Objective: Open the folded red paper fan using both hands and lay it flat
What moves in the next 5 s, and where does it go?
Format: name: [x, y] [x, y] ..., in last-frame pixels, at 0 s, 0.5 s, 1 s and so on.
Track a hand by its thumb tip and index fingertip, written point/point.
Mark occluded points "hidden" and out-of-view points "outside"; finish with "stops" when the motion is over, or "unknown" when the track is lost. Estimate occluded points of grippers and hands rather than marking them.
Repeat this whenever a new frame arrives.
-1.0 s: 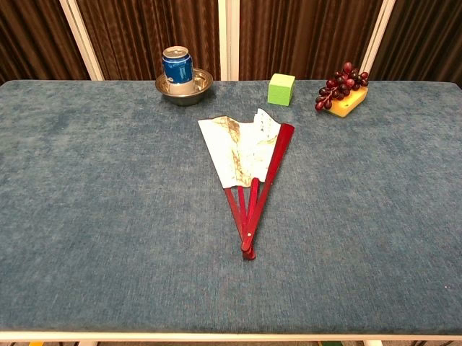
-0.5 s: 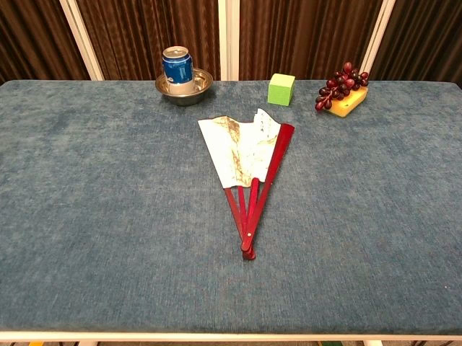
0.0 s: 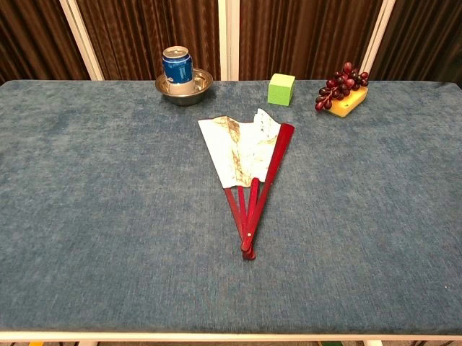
red and white paper folding fan: [247, 161] [247, 161] [247, 161] [240, 160] [230, 148] [218, 79] [191, 25] [167, 28] [165, 25] [181, 29] [202, 35]
left robot hand: outside outside outside outside outside [60, 98]/[65, 30] [162, 96]/[157, 73] [193, 80]/[177, 67] [195, 62]/[172, 43] [171, 63]/[147, 31] [136, 75]/[115, 24]
right robot hand: outside [324, 177]/[300, 144] [284, 175]/[268, 150] [268, 172]/[258, 164] [258, 140]/[250, 135] [251, 56]/[241, 52] [234, 1]/[226, 0] [201, 3]/[197, 0] [194, 4]/[191, 0] [197, 1]/[193, 0] outside

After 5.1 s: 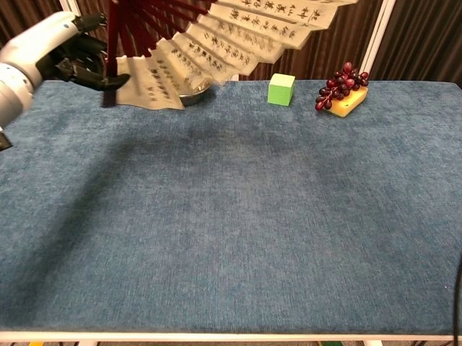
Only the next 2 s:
red and white paper folding fan: [206, 36] [231, 39] [244, 61] [251, 123] [251, 155]
left robot hand: [128, 77]/[109, 23] [103, 76]/[113, 23] [113, 101]/[128, 45] [125, 140]/[147, 65] [108, 144]/[131, 59]
right robot hand: outside [312, 1]/[303, 0] [332, 32]/[322, 19] [367, 111]/[336, 52] [425, 144]/[383, 58]

